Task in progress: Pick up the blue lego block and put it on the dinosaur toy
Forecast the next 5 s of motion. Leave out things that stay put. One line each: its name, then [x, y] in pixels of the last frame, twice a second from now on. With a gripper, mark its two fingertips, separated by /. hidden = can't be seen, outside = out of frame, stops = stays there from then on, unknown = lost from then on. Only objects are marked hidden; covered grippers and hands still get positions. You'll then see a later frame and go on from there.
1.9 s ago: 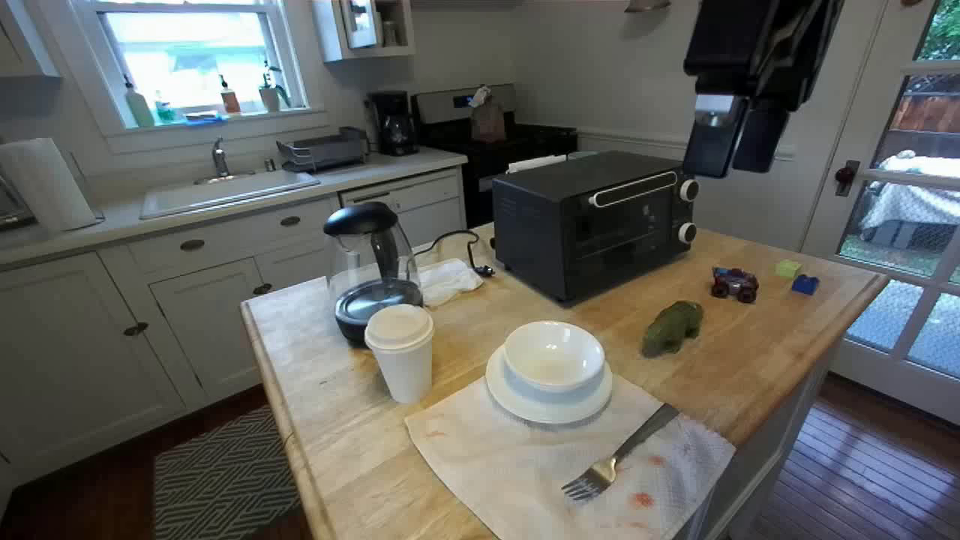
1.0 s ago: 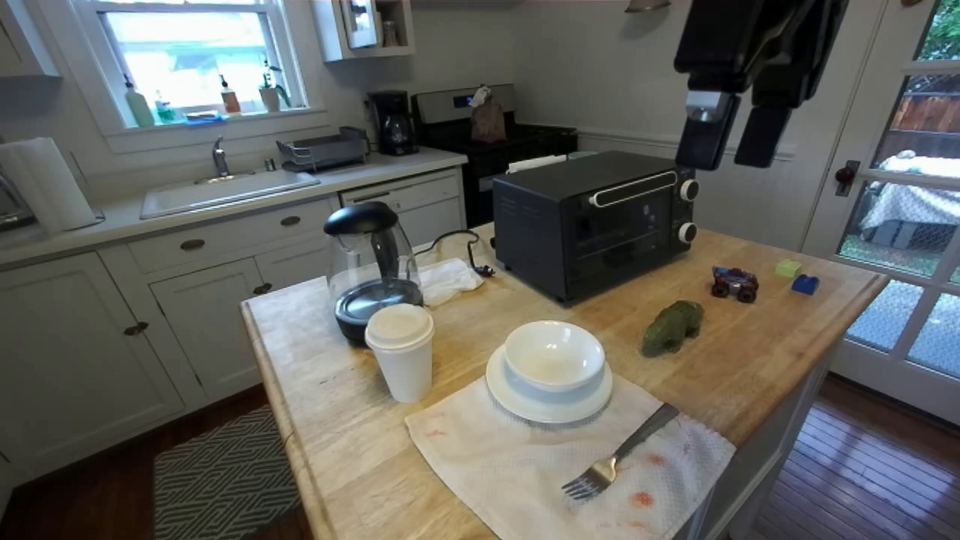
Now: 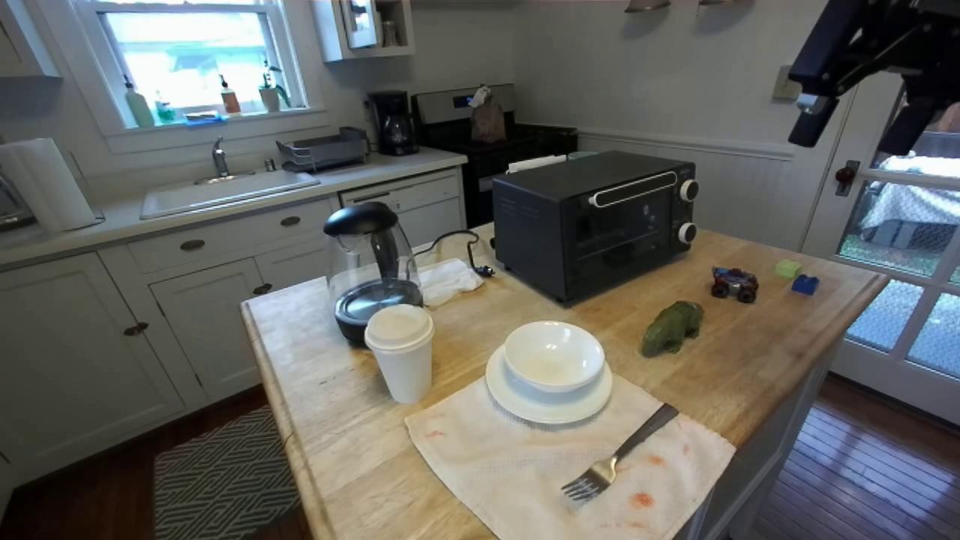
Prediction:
gripper: [888, 152]/[804, 145] [903, 147]/[812, 137] outside/[890, 122] outside/[889, 136] outside/[893, 138] [951, 185]/[874, 166] [909, 224]/[842, 206] [903, 256]/[836, 240] [902, 255]/[835, 239] [901, 256]/[834, 240] [888, 266]/[822, 251]

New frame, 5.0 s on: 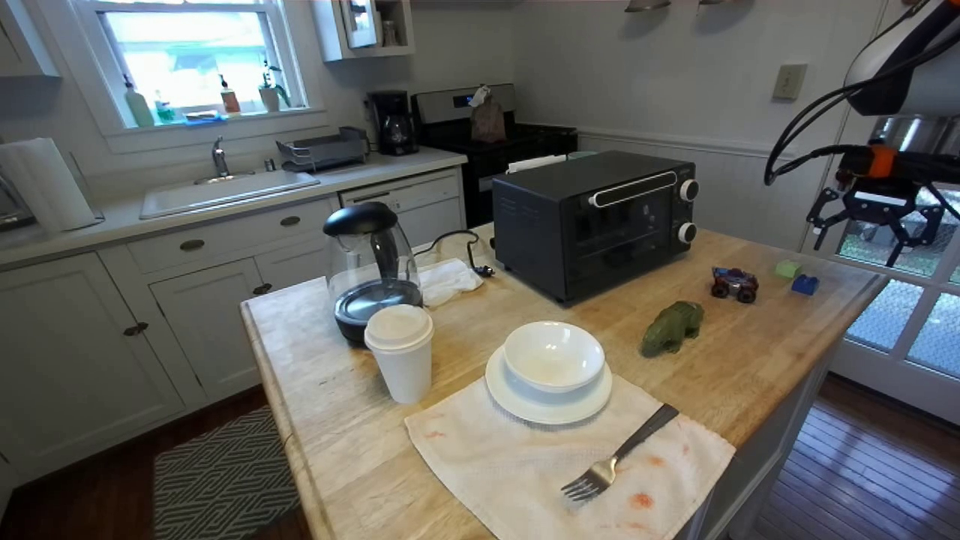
blue lego block: [806, 283] [806, 283] [806, 283] [806, 283] [806, 283] [806, 283] [802, 274] [799, 264] [794, 258] [784, 264] [767, 274]
gripper: [888, 266]/[822, 251] [863, 280]/[800, 265] [845, 286]/[786, 270] [843, 287]/[785, 270] [831, 289]/[792, 277] [833, 290]/[791, 278] [820, 288]/[798, 281] [813, 272]/[790, 265] [813, 263]/[789, 255] [807, 265]/[784, 257] [780, 280]/[755, 273]

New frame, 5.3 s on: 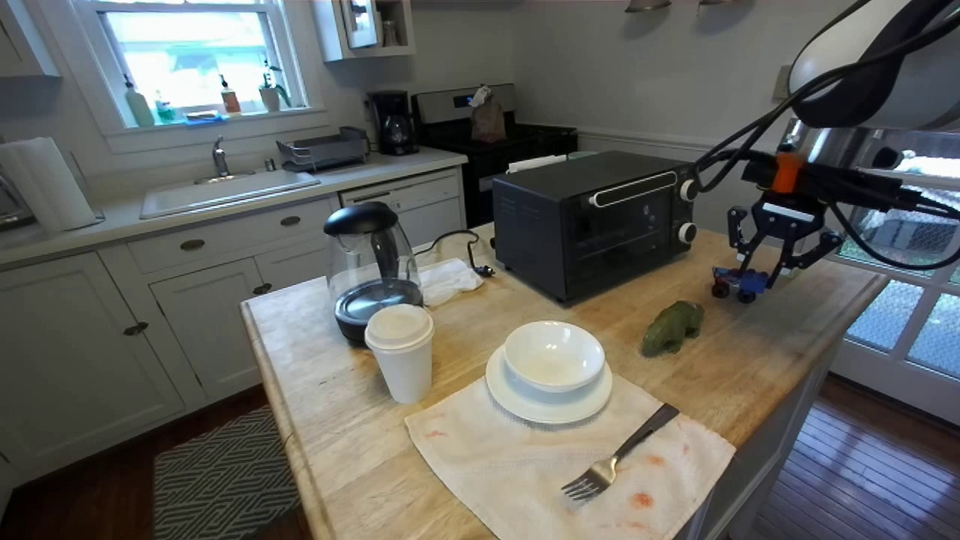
blue lego block: [753, 280] [743, 287] [734, 293] [718, 299] [701, 301] [693, 302] [688, 303] stops
gripper: [768, 286]/[743, 278] [752, 296]/[727, 287] [754, 297]/[729, 288] [732, 304]/[709, 293] [715, 304]/[692, 294] [706, 306]/[683, 296] [702, 309]/[680, 298] [701, 307]/[679, 297] stops

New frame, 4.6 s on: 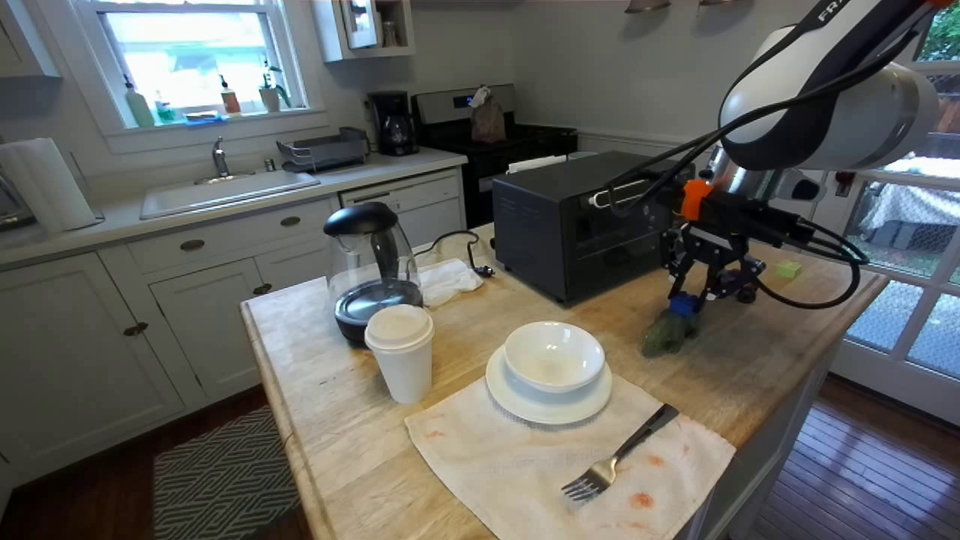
gripper: [697, 309]/[675, 299] [694, 308]/[672, 297] [692, 307]/[671, 296] [692, 308]/[670, 297] [692, 310]/[671, 300] [699, 313]/[665, 296] [712, 311]/[657, 285] [703, 292]/[648, 267] [705, 263]/[647, 242] [711, 231]/[649, 214] [727, 206]/[660, 194]

